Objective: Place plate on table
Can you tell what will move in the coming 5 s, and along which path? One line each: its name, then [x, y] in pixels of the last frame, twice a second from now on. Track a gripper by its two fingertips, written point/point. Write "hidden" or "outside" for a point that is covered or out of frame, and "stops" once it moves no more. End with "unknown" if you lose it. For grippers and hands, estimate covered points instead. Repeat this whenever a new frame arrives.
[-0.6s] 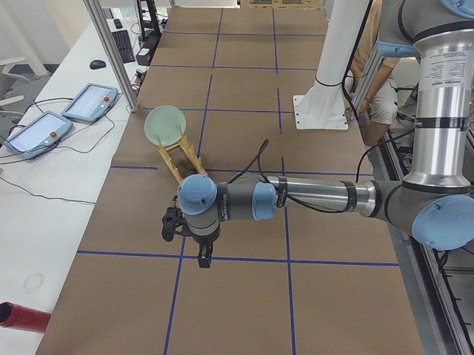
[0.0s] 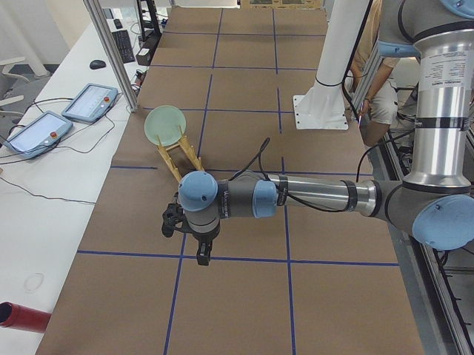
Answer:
pale green plate: [165, 126] [165, 126] [165, 126] [165, 126] [165, 126] [165, 126] [165, 126] [165, 126] [164, 124] [163, 121] [172, 106]
black robot gripper: [203, 265]/[204, 260] [200, 259]/[202, 254] [198, 253]/[199, 248] [190, 226]/[191, 221] [176, 177]/[179, 172] [169, 151]/[172, 146] [166, 141]/[169, 135] [163, 130]/[166, 125] [162, 121]/[165, 117] [163, 114]/[164, 111] [173, 96]/[175, 94]

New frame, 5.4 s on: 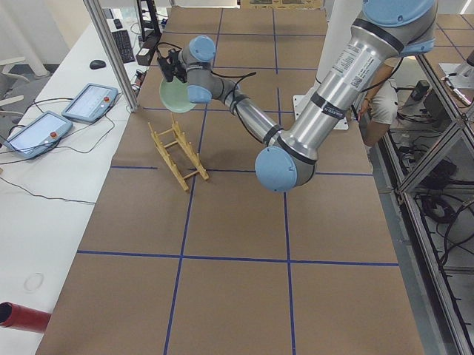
pale green plate: [179, 93] [209, 107] [237, 121] [243, 128] [249, 134] stops
black robot gripper: [182, 82]/[184, 80] [205, 96]/[206, 93] [226, 109]/[228, 106] [233, 116]/[235, 114] [235, 125]/[237, 123] [210, 144]/[212, 140] [185, 162]/[187, 158] [174, 191]/[176, 186] [185, 238]/[188, 232] [195, 260]/[197, 255] [200, 257]/[201, 252]

